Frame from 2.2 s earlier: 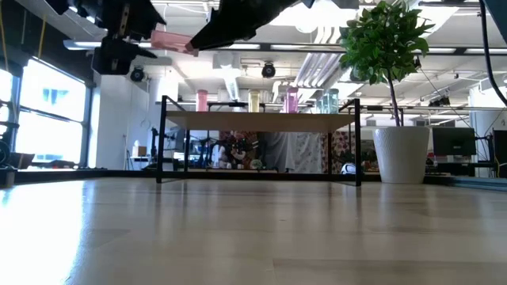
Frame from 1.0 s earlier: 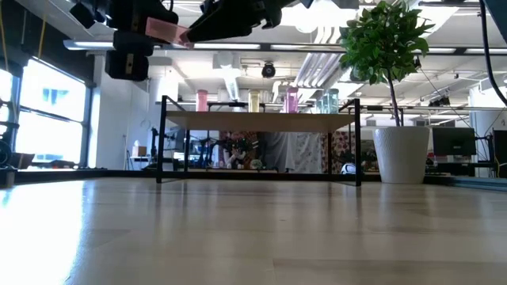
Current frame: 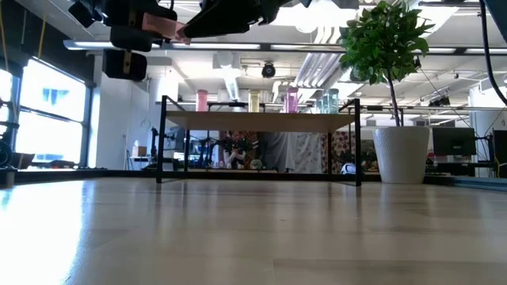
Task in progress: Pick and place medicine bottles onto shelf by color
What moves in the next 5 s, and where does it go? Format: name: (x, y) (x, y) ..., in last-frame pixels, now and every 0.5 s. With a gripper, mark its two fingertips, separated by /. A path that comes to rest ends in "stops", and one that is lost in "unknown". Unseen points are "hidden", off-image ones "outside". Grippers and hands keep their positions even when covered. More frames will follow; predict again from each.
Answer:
pink medicine bottle: (166, 28) (176, 42) (185, 56) (195, 58) (203, 53) (205, 43) (205, 34) (207, 25) stops
robot's left gripper: (167, 37)/(169, 22) (172, 46)/(175, 32) (185, 66)/(188, 54) (198, 74)/(201, 67) (201, 67)/(204, 63) (205, 52)/(209, 49) (205, 42)/(209, 39) (207, 36)/(211, 34) (208, 30)/(212, 27) stops
robot's right gripper: (187, 35)/(182, 36) (188, 44)/(186, 47) (202, 30)/(204, 35) (210, 28)/(218, 39) (215, 29)/(223, 42) (213, 7)/(220, 23) outside/(219, 15) (209, 10)/(214, 23) (207, 8)/(211, 21) (207, 9)/(210, 18) (208, 9)/(210, 17)

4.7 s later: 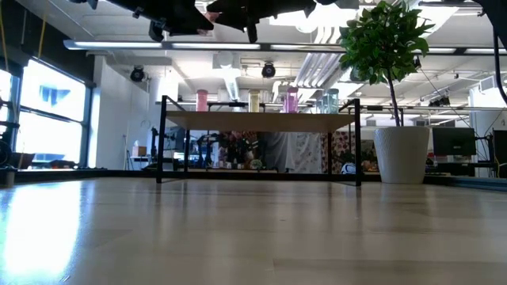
pink medicine bottle: (208, 22) (209, 22) (213, 27) (213, 38) (208, 42) (200, 72) (196, 92) (198, 97) stops
robot's left gripper: (208, 30)/(212, 28) (208, 33)/(215, 28) (198, 39)/(210, 33) (182, 30)/(194, 24) (170, 23)/(183, 17) (169, 30)/(182, 24) (169, 31)/(182, 25) stops
robot's right gripper: (208, 10)/(210, 17) (208, 9)/(210, 17) (212, 15)/(214, 22) (210, 30)/(212, 35) (205, 30)/(207, 35) (194, 66)/(196, 68) (192, 81)/(194, 82) (194, 83)/(197, 85) (192, 89)/(195, 90) (194, 90)/(197, 91) (194, 92)/(198, 94)

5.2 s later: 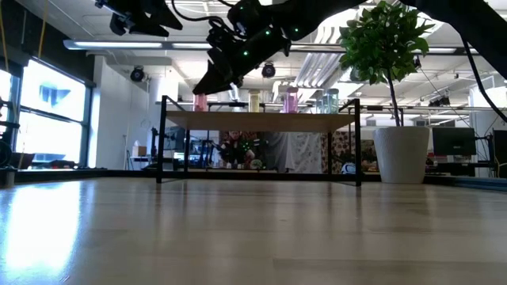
robot's left gripper: (168, 33)/(181, 28) (168, 34)/(181, 29) (167, 36)/(180, 31) (167, 36)/(180, 31) (167, 36)/(180, 31) (159, 17)/(168, 9) (164, 31)/(172, 26) (182, 53)/(188, 48) (190, 77)/(195, 73) (194, 90)/(198, 87) (196, 92)/(200, 88)
robot's right gripper: (194, 92)/(198, 94) (194, 91)/(198, 92) (192, 87)/(196, 88) (193, 74)/(197, 76) (199, 56)/(204, 61) (208, 36)/(214, 41) (224, 34)/(231, 38) (240, 45)/(246, 47) (243, 48)/(249, 50) stops

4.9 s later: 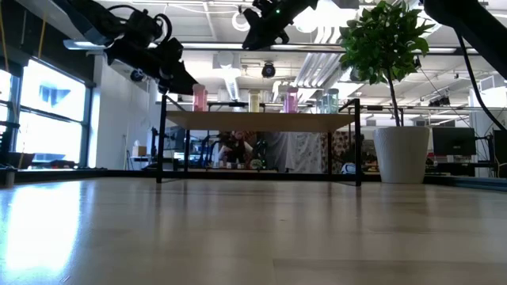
robot's left gripper: (196, 91)/(200, 87) (195, 96)/(199, 93) (196, 102)/(200, 100) (195, 102)/(200, 101) (196, 100)/(201, 99) (190, 85)/(196, 82) (181, 90)/(184, 87) stops
robot's right gripper: (243, 48)/(249, 50) (243, 48)/(249, 50) (243, 48)/(249, 50) (243, 48)/(249, 50) (242, 48)/(248, 51) (234, 43)/(238, 48) (215, 58)/(218, 63) (209, 84)/(213, 86) (205, 90)/(208, 92) stops

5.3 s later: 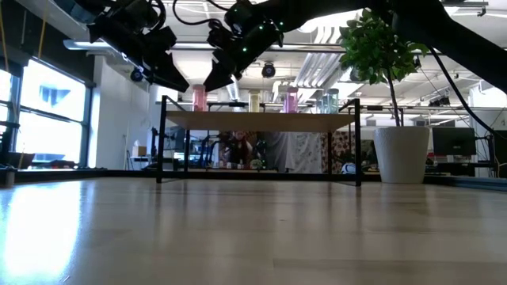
robot's left gripper: (184, 89)/(187, 85) (184, 89)/(187, 85) (181, 90)/(185, 88) (182, 96)/(188, 98) (186, 99)/(193, 101) (188, 98)/(194, 100) (187, 94)/(194, 97) (185, 93)/(193, 96) stops
robot's right gripper: (201, 89)/(204, 90) (204, 92)/(207, 92) (206, 81)/(210, 82) (208, 83)/(212, 84) (208, 83)/(212, 84) (208, 83)/(212, 84) (208, 83)/(212, 84) (208, 83)/(212, 84) (208, 83)/(212, 85) (215, 87)/(220, 87) (220, 83)/(225, 82)

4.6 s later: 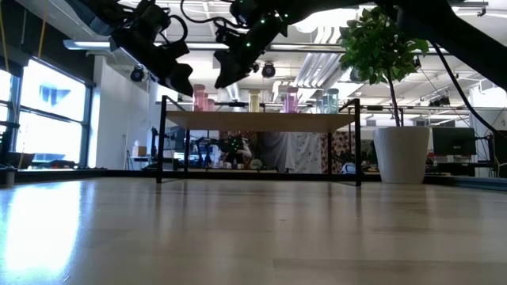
robot's left gripper: (186, 92)/(194, 95) (187, 88)/(194, 91) (185, 92)/(192, 95) (186, 92)/(193, 95) (186, 92)/(193, 95) (186, 92)/(193, 95) (182, 85)/(190, 86) (178, 58)/(181, 49) (155, 58)/(155, 47) (148, 59)/(144, 45) (151, 75)/(147, 61)
robot's right gripper: (217, 88)/(222, 87) (218, 80)/(223, 80) (217, 97)/(222, 97) (216, 101)/(221, 101) (214, 101)/(219, 101) (213, 101)/(218, 101) (220, 96)/(225, 96) (224, 63)/(230, 67) (221, 36)/(227, 42) (237, 10)/(243, 17) outside/(279, 1)

